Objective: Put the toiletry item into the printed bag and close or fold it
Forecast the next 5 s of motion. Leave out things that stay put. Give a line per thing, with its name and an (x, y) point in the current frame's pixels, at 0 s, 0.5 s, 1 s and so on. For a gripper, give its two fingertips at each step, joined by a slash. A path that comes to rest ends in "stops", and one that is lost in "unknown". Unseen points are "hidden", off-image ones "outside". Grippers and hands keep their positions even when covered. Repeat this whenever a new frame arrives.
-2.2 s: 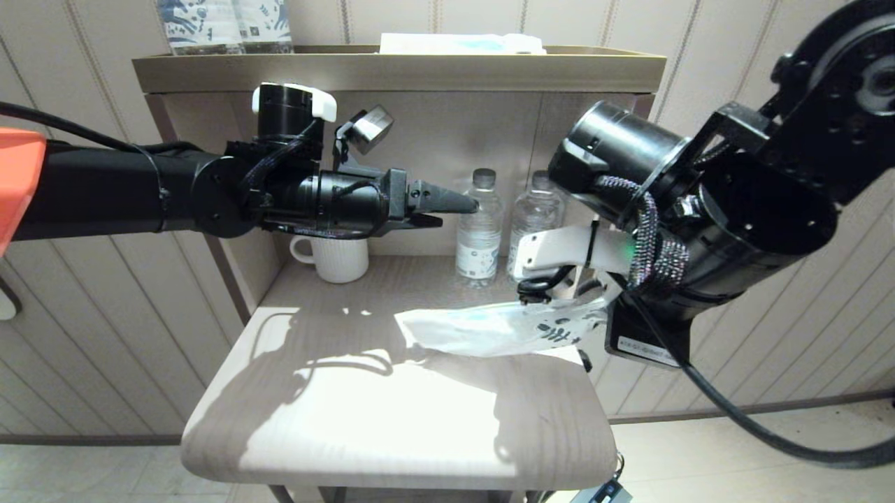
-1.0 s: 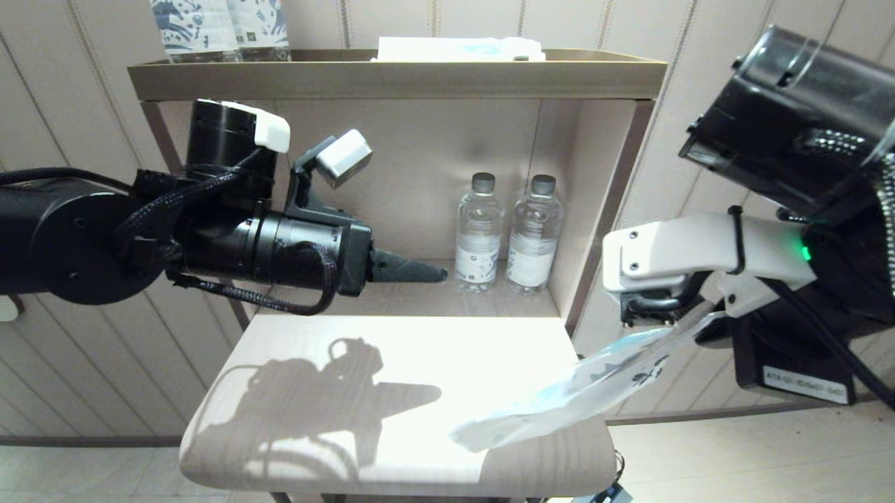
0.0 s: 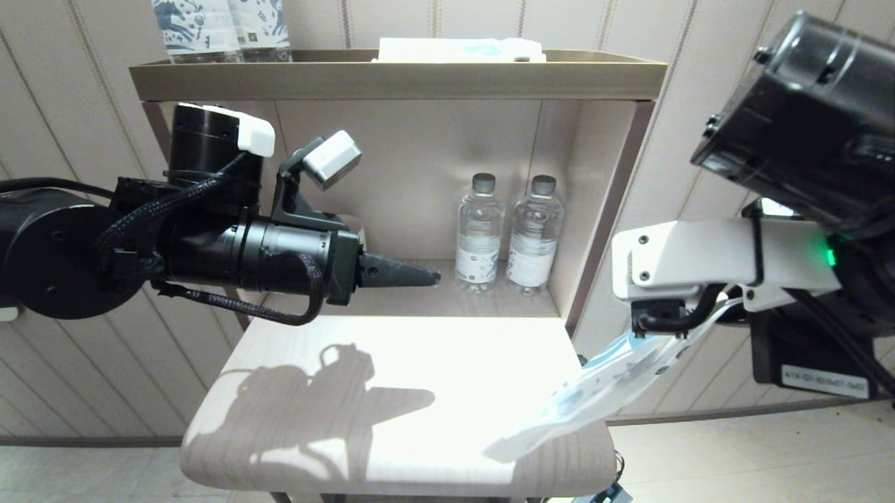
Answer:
translucent leaf-printed zip bag: (615, 383) (526, 388) (460, 391) (430, 389) (410, 387) (392, 385) (388, 388) (408, 373) (412, 364) (411, 359) (410, 353)
toothbrush with dark bristles: hidden hidden (472, 369) (446, 362) (428, 361) (415, 357) (413, 361) (439, 356) hidden hidden hidden
robot's left gripper: (439, 274)/(439, 274) (437, 226)/(438, 226) (456, 220)/(457, 219) (486, 248)/(487, 247) (509, 252)/(510, 251) (527, 267)/(529, 266) (550, 301)/(552, 300) (552, 297)/(554, 297) (498, 246)/(499, 245) (489, 229)/(490, 228) (566, 306)/(568, 306)
robot's right gripper: (723, 321)/(723, 317) (632, 340)/(632, 335) (563, 329)/(564, 325) (548, 342)/(549, 338) (527, 349)/(528, 346) (517, 366)/(518, 362) (512, 359)/(513, 355) (534, 337)/(535, 334) (544, 338)/(545, 335) (539, 337)/(540, 334) (529, 328)/(531, 325)

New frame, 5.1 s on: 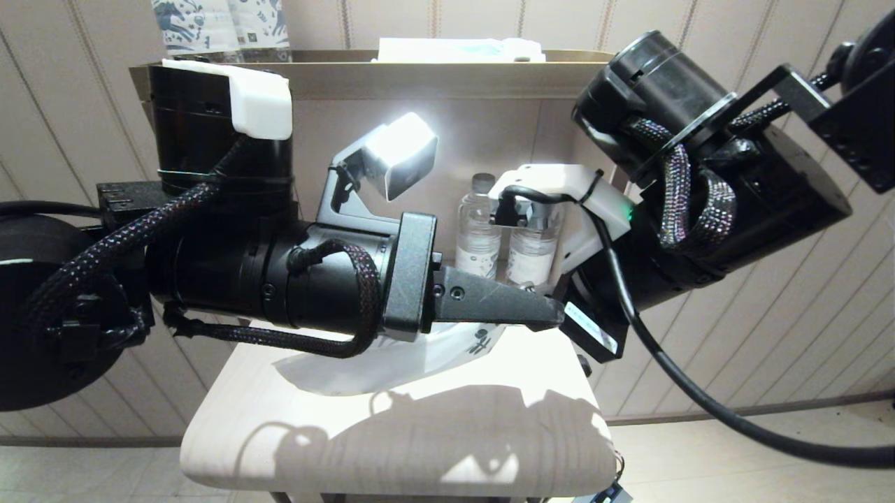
translucent leaf-printed zip bag: (410, 352) (410, 339) (411, 330) (403, 331) (421, 349) (450, 357) (455, 352) (463, 298) (457, 324) (465, 313) (470, 305)
toothbrush with dark bristles: hidden hidden (434, 317) (431, 316) (445, 330) (451, 339) hidden hidden hidden hidden hidden
robot's left gripper: (569, 311)/(570, 311) (546, 289)/(547, 288) (486, 237)/(487, 236) (476, 217)/(477, 216) (395, 149)/(395, 148) (396, 157)/(397, 156) (399, 164)/(399, 163) (395, 170)/(395, 169) (348, 193)/(349, 193) (323, 239)/(323, 240) (309, 299)/(309, 300)
robot's right gripper: (529, 328)/(531, 325) (528, 332)/(530, 329) (530, 331)/(531, 328) (526, 322)/(528, 319) (540, 327)/(541, 324) (545, 371)/(547, 369) (537, 375)/(539, 373) (543, 327)/(544, 325) (562, 323)/(563, 321) (567, 308)/(569, 306) (570, 312)/(571, 310)

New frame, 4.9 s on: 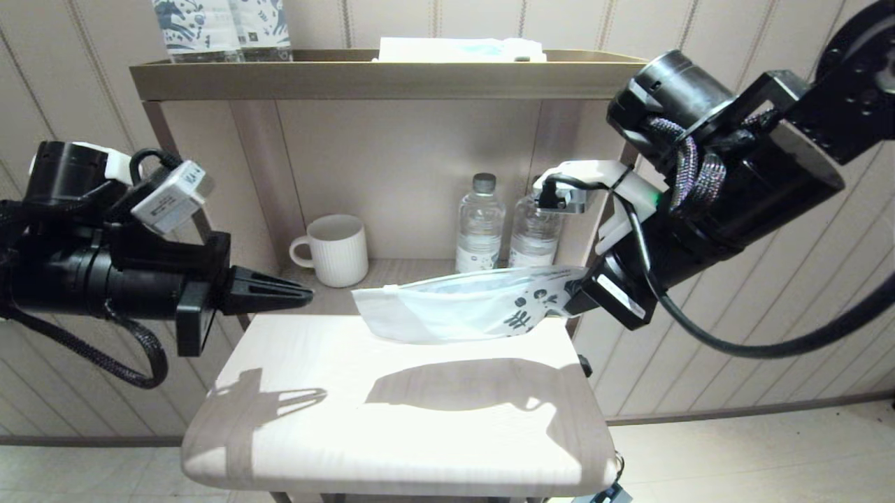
translucent leaf-printed zip bag: (471, 305) (465, 306) (453, 327) (448, 326) (442, 325) (438, 327) (438, 338) (441, 341) (444, 343) (450, 349) (457, 356)
robot's left gripper: (310, 290)/(310, 292) (313, 290)/(312, 326) (354, 296)/(354, 374) (367, 295)/(366, 388) (385, 307)/(383, 409) (393, 329)/(392, 380) (391, 362)/(391, 366) (394, 361)/(394, 364) (392, 361)/(392, 364) (392, 363)/(391, 366) (398, 383)/(398, 386)
robot's right gripper: (570, 311)/(572, 308) (566, 313)/(567, 311) (554, 322)/(555, 320) (540, 320)/(541, 317) (537, 316)/(538, 313) (537, 315)/(538, 313) (539, 313)/(540, 310) (535, 314)/(536, 311) (543, 321)/(545, 317) (517, 332)/(539, 289) (510, 313)/(536, 243)

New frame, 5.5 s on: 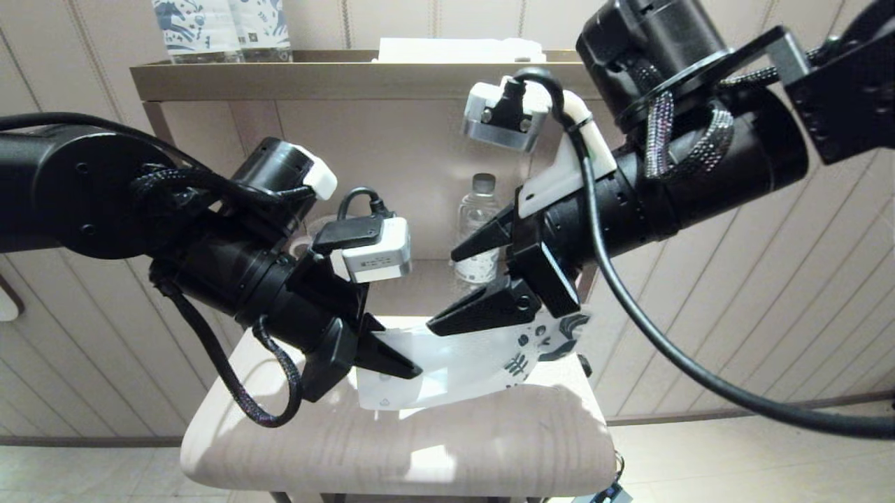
translucent leaf-printed zip bag: (464, 362) (472, 360) (479, 358) (484, 357) (488, 354) (478, 340) (473, 332) (469, 324) (470, 334) (475, 345) (462, 346)
robot's left gripper: (420, 364)/(420, 367) (423, 363)/(423, 365) (433, 357)/(433, 359) (436, 358)/(436, 361) (443, 353)/(443, 356) (432, 344)/(432, 347) (417, 318)/(417, 320) (425, 318)/(425, 321) (435, 339)/(435, 341) (434, 348)/(434, 351) (423, 346)/(423, 348)
robot's right gripper: (431, 327)/(458, 253) (440, 347)/(463, 270) (443, 330)/(467, 247) (445, 340)/(469, 265) (438, 306)/(463, 250) (449, 311)/(458, 251) (436, 321)/(448, 265) (435, 331)/(446, 272) (447, 312)/(453, 252) (422, 309)/(434, 252) (432, 297)/(456, 241)

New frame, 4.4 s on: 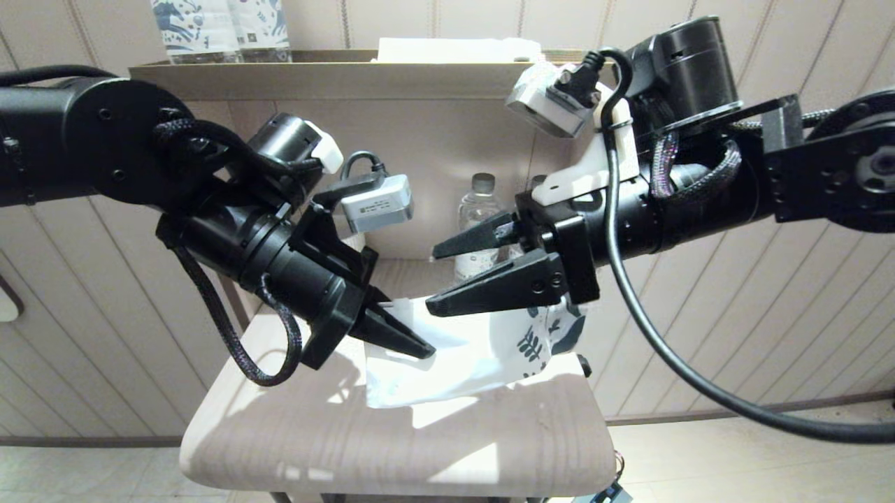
translucent leaf-printed zip bag: (471, 345) (466, 346) (459, 357) (441, 355) (412, 341) (382, 328) (383, 328) (384, 328) (381, 327) (381, 324) (385, 321)
robot's left gripper: (433, 346)/(433, 349) (429, 346)/(429, 349) (417, 356)/(416, 358) (400, 355)/(400, 358) (357, 342)/(357, 345) (329, 338)/(329, 341) (335, 334)/(335, 337) stops
robot's right gripper: (427, 307)/(437, 250) (424, 297)/(448, 245) (436, 312)/(458, 245) (413, 323)/(437, 245) (403, 317)/(439, 245) (406, 335)/(441, 262) (416, 370)/(441, 287) (418, 356)/(439, 287) (418, 357)/(439, 287) (414, 352)/(439, 277) (425, 314)/(428, 303)

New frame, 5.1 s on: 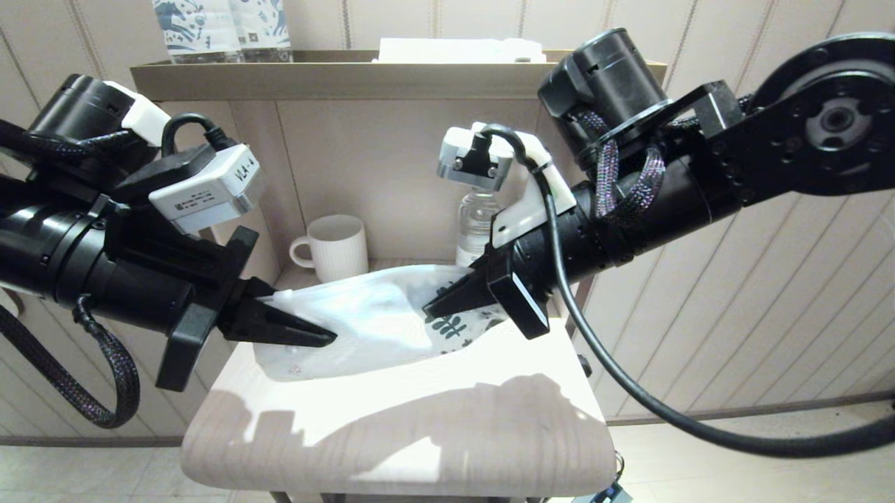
translucent leaf-printed zip bag: (386, 320) (386, 322) (386, 320) (386, 319) (384, 318) (381, 315) (378, 312) (375, 308) (393, 343) (410, 354) (421, 343)
robot's left gripper: (333, 330)/(332, 333) (335, 332)/(335, 335) (337, 303)/(331, 360) (317, 287)/(308, 368) (314, 284)/(306, 369) (313, 318)/(312, 322) (313, 320)/(313, 322) (306, 313)/(306, 315) (315, 335)/(315, 337) (311, 358)/(311, 361) (328, 330)/(328, 332)
robot's right gripper: (426, 311)/(427, 308) (424, 313)/(425, 310) (425, 313)/(426, 310) (428, 316)/(429, 313) (426, 314)/(427, 311) (426, 313)/(426, 310) (425, 314)/(426, 311) (424, 317)/(427, 308) (413, 328)/(432, 272) (278, 311)/(344, 238) (255, 316)/(333, 241)

